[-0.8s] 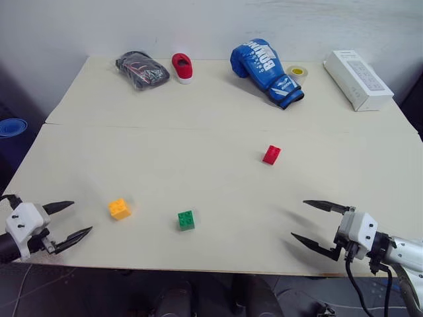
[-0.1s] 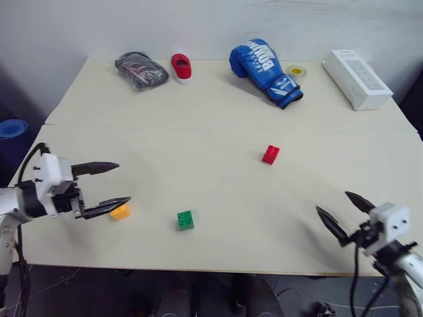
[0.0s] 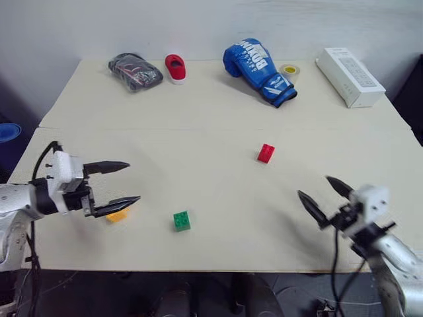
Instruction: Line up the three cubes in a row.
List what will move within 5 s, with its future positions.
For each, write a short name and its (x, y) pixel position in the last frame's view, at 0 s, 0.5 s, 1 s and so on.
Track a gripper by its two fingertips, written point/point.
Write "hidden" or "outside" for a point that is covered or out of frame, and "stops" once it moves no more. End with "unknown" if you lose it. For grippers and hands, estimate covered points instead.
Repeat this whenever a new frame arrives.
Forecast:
red toy brick: (266, 153) (265, 153) (264, 153) (260, 153) (254, 180) (253, 199) (254, 201) (258, 201) stops
green toy brick: (182, 221) (181, 222) (179, 222) (180, 222) (180, 222) (180, 222) (180, 222) (183, 221) (183, 221) (186, 219) (206, 205)
left gripper: (130, 164)/(141, 197) (139, 167)/(150, 200) (148, 170)/(158, 203) (151, 172)/(161, 205) (158, 179)/(163, 215) (159, 186)/(162, 223) (116, 195)/(124, 228) (114, 201)/(118, 237) (181, 205)/(186, 235) (185, 210)/(191, 230) (206, 198)/(211, 215)
right gripper: (326, 176)/(297, 190) (301, 164)/(280, 172) (276, 152)/(262, 154) (259, 145)/(251, 153) (246, 171)/(245, 185) (242, 187)/(244, 207) (259, 182)/(260, 213) (277, 184)/(276, 221) (276, 182)/(274, 222) (278, 186)/(273, 225) (297, 188)/(289, 225)

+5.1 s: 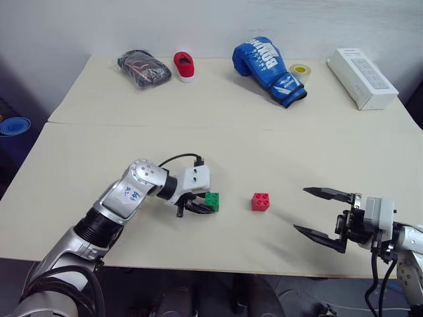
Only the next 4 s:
green toy brick: (211, 202) (220, 200) (219, 200) (219, 200) (215, 200) (214, 201) (216, 201) (219, 200) (221, 200)
yellow toy brick: hidden hidden hidden (119, 207) (116, 209) (116, 208) (135, 204) (163, 198) (180, 195)
left gripper: (211, 195)/(215, 211) (220, 193)/(223, 209) (152, 191)/(160, 211) (85, 188)/(97, 213) (81, 202)/(93, 221) (106, 200)/(115, 213) (132, 196)/(138, 210) (163, 189)/(164, 204) (182, 186)/(179, 205)
right gripper: (302, 189)/(293, 225) (306, 195)/(295, 231) (284, 188)/(275, 226) (262, 181)/(254, 221) (257, 184)/(249, 224) (256, 189)/(249, 228) (263, 193)/(256, 232) (272, 197)/(264, 235) (278, 199)/(270, 236)

